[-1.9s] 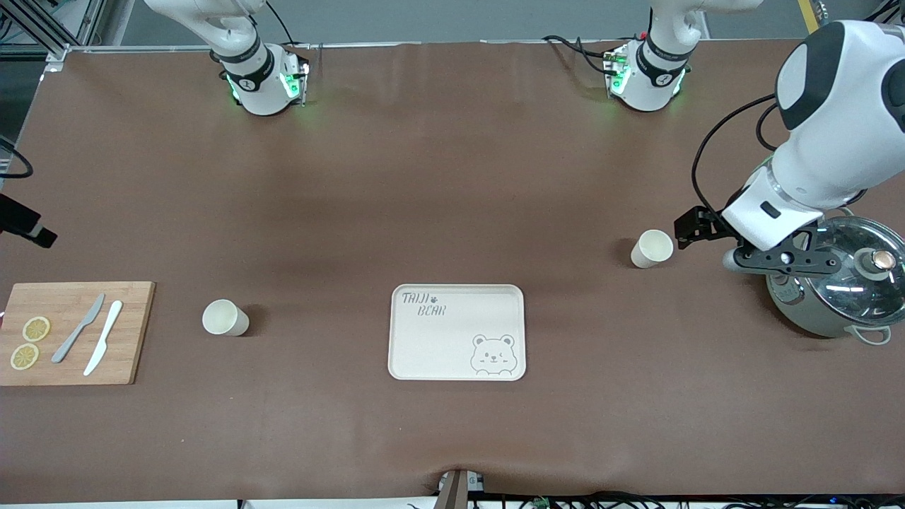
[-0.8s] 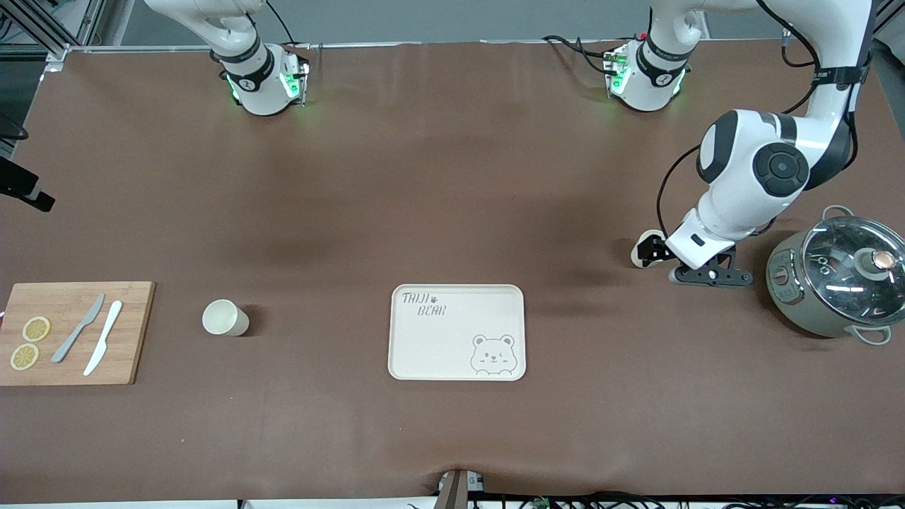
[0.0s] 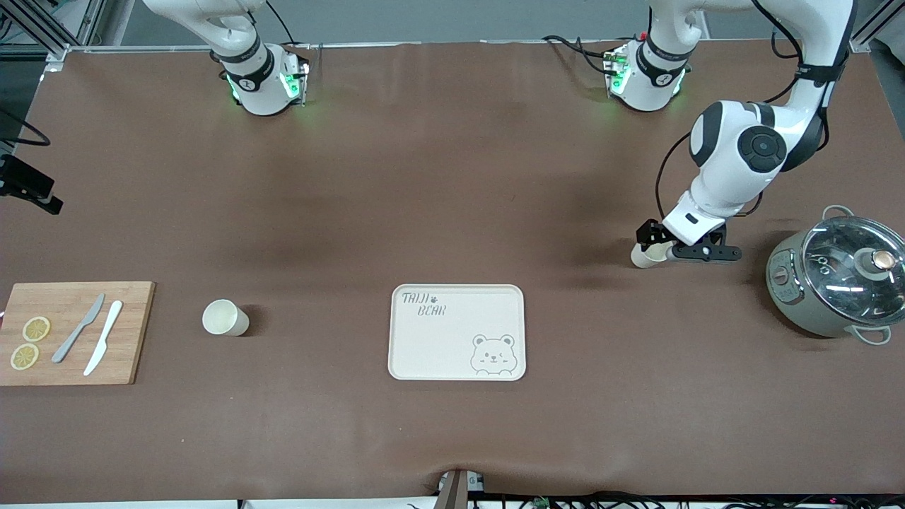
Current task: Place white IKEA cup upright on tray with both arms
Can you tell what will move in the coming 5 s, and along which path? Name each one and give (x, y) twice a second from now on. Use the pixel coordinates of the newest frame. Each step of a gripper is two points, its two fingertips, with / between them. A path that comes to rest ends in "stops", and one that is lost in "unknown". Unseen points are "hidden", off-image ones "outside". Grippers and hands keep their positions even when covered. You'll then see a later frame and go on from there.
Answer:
white cup: (652, 249) (652, 249) (652, 249) (652, 249) (652, 249) (649, 253) (636, 265) (572, 278) (541, 292) (512, 305) (508, 307)
robot's left gripper: (643, 249)/(683, 251) (652, 248)/(692, 250) (651, 248)/(690, 250) (644, 251)/(682, 253) (654, 253)/(684, 255) (665, 256)/(668, 256) (650, 271)/(652, 271) (584, 279)/(585, 279) (546, 295)/(548, 294) (523, 306)/(525, 305) (517, 308)/(519, 308)
robot's right gripper: outside/(58, 210) (8, 212)/(71, 210) (115, 232)/(174, 225) (154, 268)/(209, 263) (186, 277)/(239, 273) (187, 277)/(240, 273) (195, 274)/(247, 272) (198, 273)/(250, 270) (221, 284)/(271, 285) (179, 329)/(229, 322) (142, 346)/(189, 336)

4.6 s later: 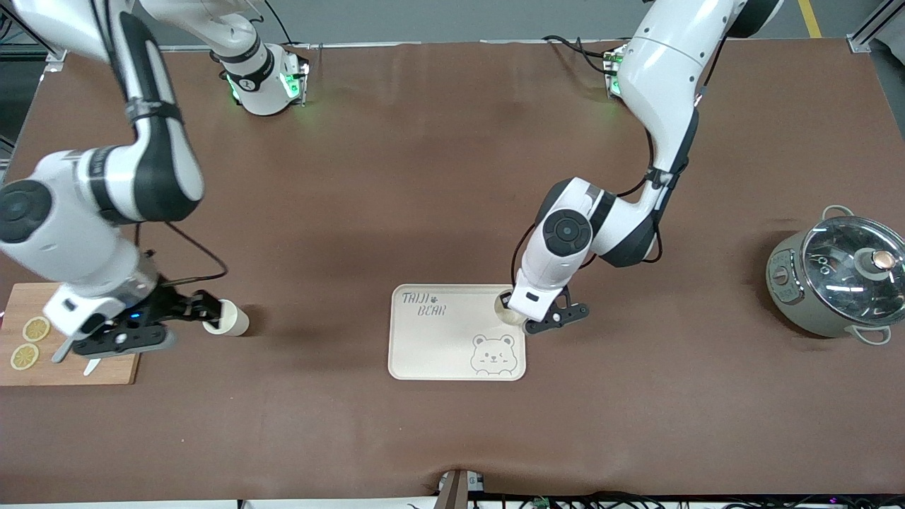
robot's left gripper: (521, 306)/(523, 305) (517, 309)/(518, 308) (513, 312)/(521, 309) (502, 319)/(535, 308) (519, 310)/(559, 295) (596, 327)/(640, 314) (691, 341)/(737, 334) (745, 340)/(791, 335) (749, 285)/(801, 284) (741, 232)/(796, 235) (730, 177)/(790, 184)
robot's right gripper: (166, 332)/(217, 325) (147, 346)/(193, 336) (150, 337)/(193, 325) (151, 332)/(193, 319) (167, 327)/(207, 314) (176, 327)/(215, 314) (184, 329)/(222, 317) (188, 330)/(226, 317) (196, 328)/(223, 319) (212, 324)/(214, 323) (215, 326)/(217, 326)

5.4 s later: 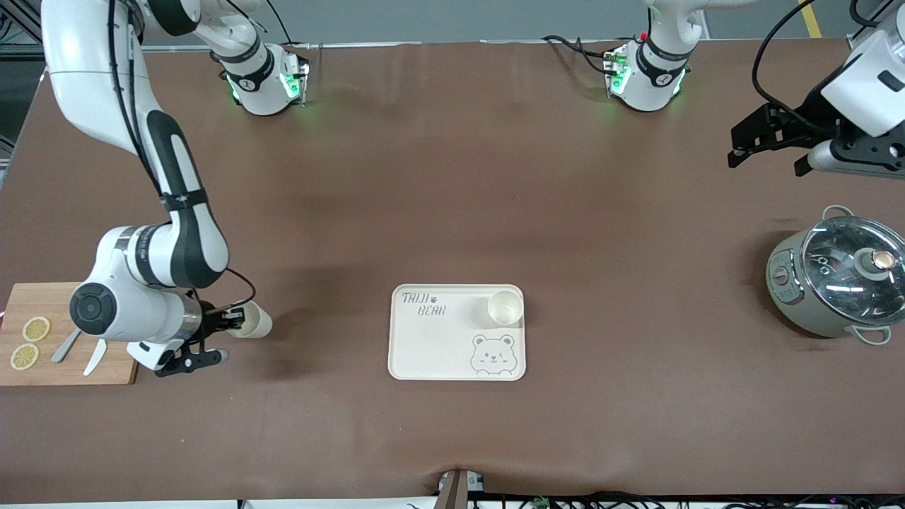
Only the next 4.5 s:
white cup: (250, 320) (324, 313) (364, 313) (389, 319) (414, 324) stops
robot's left gripper: (731, 164)/(792, 171) (728, 167)/(788, 174) (726, 167)/(785, 173) (732, 166)/(793, 171) (737, 171)/(799, 175) (742, 177)/(805, 180) (735, 181)/(798, 184) (723, 181)/(788, 185) stops
robot's right gripper: (237, 324)/(239, 324) (311, 312)/(312, 312) (369, 311)/(371, 312) (400, 319)/(402, 320) (408, 320)/(410, 321) (395, 316)/(418, 328) (371, 292)/(408, 309) (254, 198)/(301, 211) (108, 188)/(159, 191) (101, 220)/(148, 220)

